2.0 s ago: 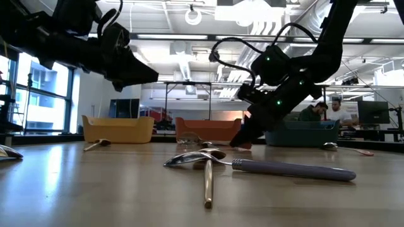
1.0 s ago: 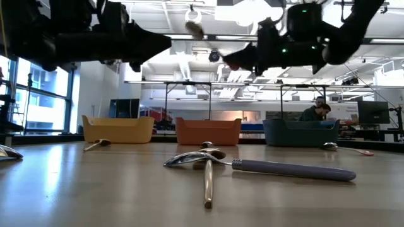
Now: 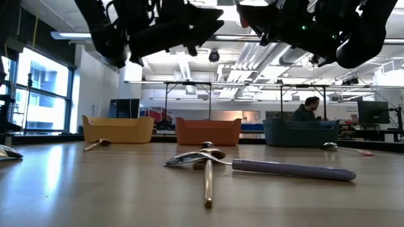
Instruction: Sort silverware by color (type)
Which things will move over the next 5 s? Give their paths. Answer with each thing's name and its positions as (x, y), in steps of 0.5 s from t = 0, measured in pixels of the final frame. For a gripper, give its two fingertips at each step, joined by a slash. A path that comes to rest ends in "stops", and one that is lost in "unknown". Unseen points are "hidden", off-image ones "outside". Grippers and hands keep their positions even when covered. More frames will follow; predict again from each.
red-handled spoon: (237, 5) (237, 5) (237, 6) (237, 8) (237, 8) (230, 13) (219, 21) (178, 48) (139, 84) (127, 106) (122, 120)
robot's left gripper: (224, 20)/(225, 11) outside outside outside outside outside outside (187, 44)/(187, 44) (140, 89)/(140, 89) (130, 118)/(130, 118) (127, 124)/(127, 124)
robot's right gripper: (238, 9)/(238, 9) (238, 9)/(238, 9) (238, 10)/(238, 10) (236, 13)/(236, 13) (236, 13)/(236, 13) (236, 15)/(236, 15) (234, 23)/(235, 27) (230, 47)/(232, 49) (231, 53)/(231, 53) stops

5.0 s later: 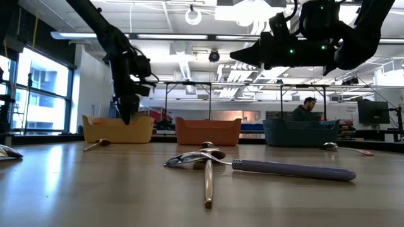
slim metal spoon: (3, 152) (3, 152) (3, 152) (3, 152) (3, 152) (7, 134) (11, 113) (15, 91) (88, 83) (179, 79) (206, 103)
robot's left gripper: (127, 124)/(127, 124) (123, 121)/(123, 122) (134, 87)/(134, 87) (104, 64)/(104, 64) (17, 62)/(17, 62) outside outside outside (112, 78)/(112, 78) (179, 83)/(179, 83) (206, 105)/(206, 105)
robot's right gripper: (231, 55)/(231, 55) (231, 58)/(231, 58) (234, 77)/(234, 77) (233, 80)/(233, 80) (233, 78)/(233, 78) (233, 76)/(233, 76) (232, 75)/(232, 75) (232, 77)/(232, 77) (234, 77)/(234, 77) (235, 77)/(235, 77) (261, 52)/(261, 52)

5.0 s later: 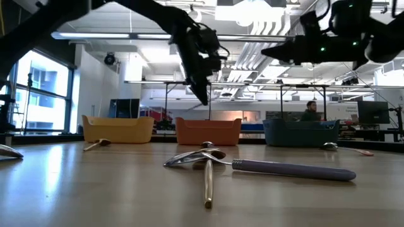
gray-handled spoon: (263, 166) (263, 166) (263, 166) (263, 166) (263, 166) (263, 166) (261, 150) (259, 110) (256, 70) (273, 81) (296, 103)
gold spoon: (209, 173) (209, 173) (209, 173) (209, 173) (209, 173) (209, 173) (212, 173) (218, 174) (225, 175) stops
robot's left gripper: (206, 105)/(206, 105) (203, 125)/(203, 125) (200, 116)/(201, 116) (214, 83)/(215, 83) (185, 57)/(185, 57) (165, 57)/(165, 57) (165, 53)/(166, 53) (165, 46)/(165, 46) (159, 37)/(159, 37) (162, 38)/(162, 38) (178, 41)/(178, 41)
robot's right gripper: (261, 52)/(261, 52) (268, 47)/(268, 47) (267, 50)/(267, 50) (262, 57)/(262, 58) (266, 65)/(265, 66) (280, 99)/(277, 102) (263, 148)/(258, 147) (265, 189)/(264, 186) (253, 83)/(251, 85) (287, 64)/(287, 64) (301, 102)/(301, 102)

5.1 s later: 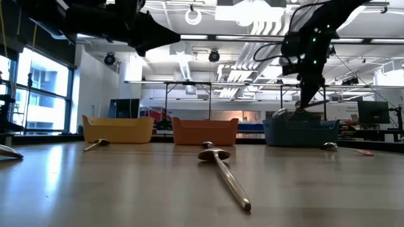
gray-handled spoon: (301, 108) (306, 124) hidden hidden hidden hidden hidden hidden hidden hidden hidden
red-handled spoon: (346, 149) (346, 149) (346, 149) (346, 149) (346, 149) (344, 149) (332, 144) (286, 121) (264, 88) (250, 52) (240, 31)
robot's left gripper: (180, 38)/(180, 38) (180, 43)/(180, 43) (180, 45)/(180, 45) (180, 44)/(180, 44) (178, 52)/(178, 51) (179, 49)/(179, 48) (180, 42)/(180, 42) (173, 41)/(173, 40) (186, 45)/(186, 38) (234, 44)/(236, 33) (247, 35)/(248, 32)
robot's right gripper: (301, 107)/(301, 107) (300, 127)/(300, 127) (300, 135)/(301, 134) (282, 107)/(284, 108) (293, 103)/(295, 104) (332, 129)/(340, 129) (325, 153)/(332, 153) (288, 130)/(288, 130) (236, 33)/(236, 33) (237, 17)/(237, 17) (237, 16)/(237, 16)

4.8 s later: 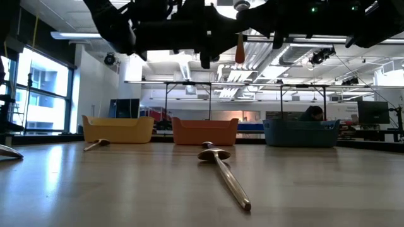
red-handled spoon: (241, 31) (239, 32) (213, 47) (134, 85) (120, 116) hidden hidden hidden hidden hidden hidden
robot's left gripper: (247, 37)/(248, 28) (246, 32)/(246, 32) (215, 56)/(215, 56) (132, 91)/(132, 91) (117, 118)/(117, 118) (116, 127)/(116, 128) (129, 110)/(130, 111) (151, 86)/(151, 86) (133, 103)/(135, 102) (92, 126)/(100, 124) (96, 139)/(105, 137)
robot's right gripper: (237, 16)/(237, 16) (237, 17)/(237, 18) (245, 29)/(250, 33) (263, 51)/(264, 51) (263, 51)/(263, 51) (264, 53)/(264, 53) (269, 71)/(270, 72) (292, 79)/(293, 83) (291, 72)/(293, 79) (286, 76)/(288, 82) (283, 77)/(285, 82)

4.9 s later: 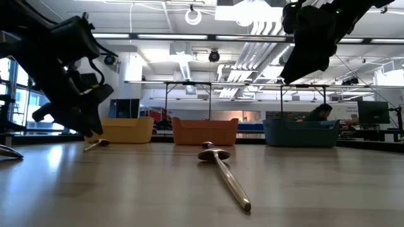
gold spoon: (98, 144) (114, 127) (129, 109) (145, 91) (183, 96) (202, 108) (206, 113) (205, 122) hidden hidden hidden
robot's left gripper: (92, 135)/(101, 133) (99, 143)/(106, 142) (123, 130)/(123, 130) (163, 89)/(163, 89) (199, 89)/(199, 89) (215, 109)/(215, 109) (218, 113)/(218, 113) (216, 119)/(217, 119) (215, 107)/(216, 107) (189, 83)/(189, 83) (165, 62)/(166, 62)
robot's right gripper: (283, 77)/(285, 82) (282, 77)/(285, 82) (281, 77)/(283, 81) (279, 77)/(281, 79) (264, 78)/(263, 79) (261, 80)/(261, 80) (260, 79)/(260, 79) (260, 79)/(260, 79) (258, 77)/(258, 77) (232, 105)/(233, 106) (208, 137)/(217, 140)

